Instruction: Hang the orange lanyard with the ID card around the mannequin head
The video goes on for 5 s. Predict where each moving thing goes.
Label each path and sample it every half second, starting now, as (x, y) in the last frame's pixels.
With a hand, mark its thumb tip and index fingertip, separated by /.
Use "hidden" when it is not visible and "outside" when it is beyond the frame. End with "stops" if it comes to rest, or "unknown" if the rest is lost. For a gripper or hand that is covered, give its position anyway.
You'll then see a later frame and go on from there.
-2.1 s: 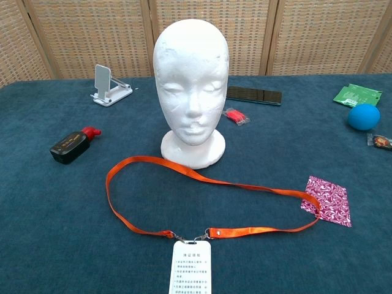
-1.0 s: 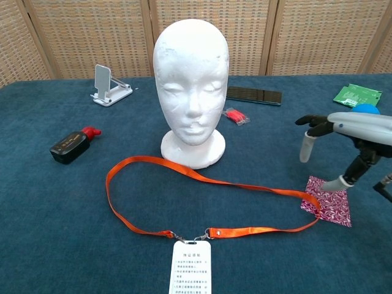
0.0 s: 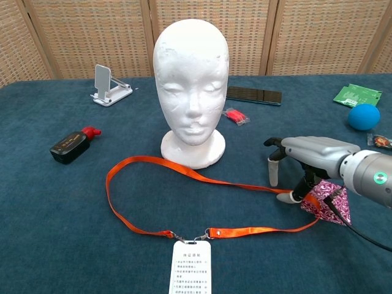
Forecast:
left robot hand: outside outside outside outside (22, 137)/(50, 86) (101, 145)/(116, 123) (121, 158)/(130, 144) (141, 163)/(147, 155) (147, 165)/(149, 160) (144, 158)/(144, 155) (134, 147)/(134, 143)
right robot hand: (277, 197)/(274, 185) (273, 196)/(272, 189) (271, 194)/(273, 189) (271, 192)/(274, 187) (273, 189)/(276, 184) (275, 188)/(278, 184) (273, 190)/(276, 185) (271, 189)/(274, 185) (272, 190)/(275, 185) (274, 190)/(278, 186) (279, 184)/(283, 180)

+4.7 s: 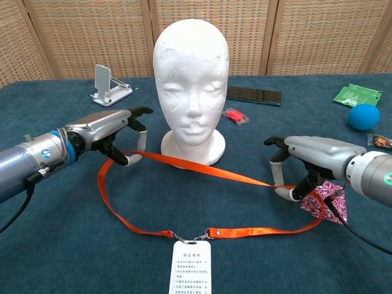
orange lanyard with ID card: (206, 220) (204, 215) (204, 210) (203, 205) (203, 198) (203, 182) (202, 149) (201, 125) (200, 110) (200, 111) (196, 121)
left robot hand: (141, 156)/(141, 152) (129, 141)/(129, 137) (122, 127)/(121, 123) (117, 117)/(116, 112) (115, 102)/(113, 97) (116, 72)/(113, 66) (115, 23)/(111, 17) (119, 10)/(116, 6) (126, 4)/(123, 0) (132, 9)/(132, 4) (135, 27)/(142, 0)
right robot hand: (276, 190)/(279, 186) (281, 181)/(285, 176) (285, 175)/(289, 171) (290, 170)/(295, 166) (299, 160)/(303, 156) (312, 129)/(318, 125) (325, 66)/(331, 61) (305, 40)/(313, 35) (290, 21)/(298, 15) (284, 17)/(291, 11) (279, 42)/(279, 0)

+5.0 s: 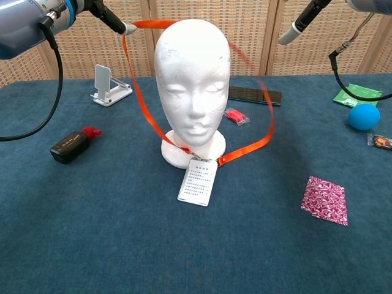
orange lanyard with ID card: (196, 121) (183, 160) (183, 160) (183, 160) (183, 160) (183, 160) (183, 160) (183, 160) (181, 171) (182, 189) (192, 200)
left robot hand: (135, 27)/(142, 0) (132, 37)/(130, 0) (75, 40)/(70, 0) outside outside outside outside outside outside outside outside
right robot hand: (279, 42)/(279, 0) (292, 44)/(288, 0) (346, 48)/(347, 0) (376, 54)/(383, 0) (366, 131)/(340, 88) (308, 185)/(259, 155) (254, 195)/(213, 170) (233, 205)/(200, 183) (232, 225)/(200, 207) (239, 251)/(204, 238) (262, 266)/(221, 256)

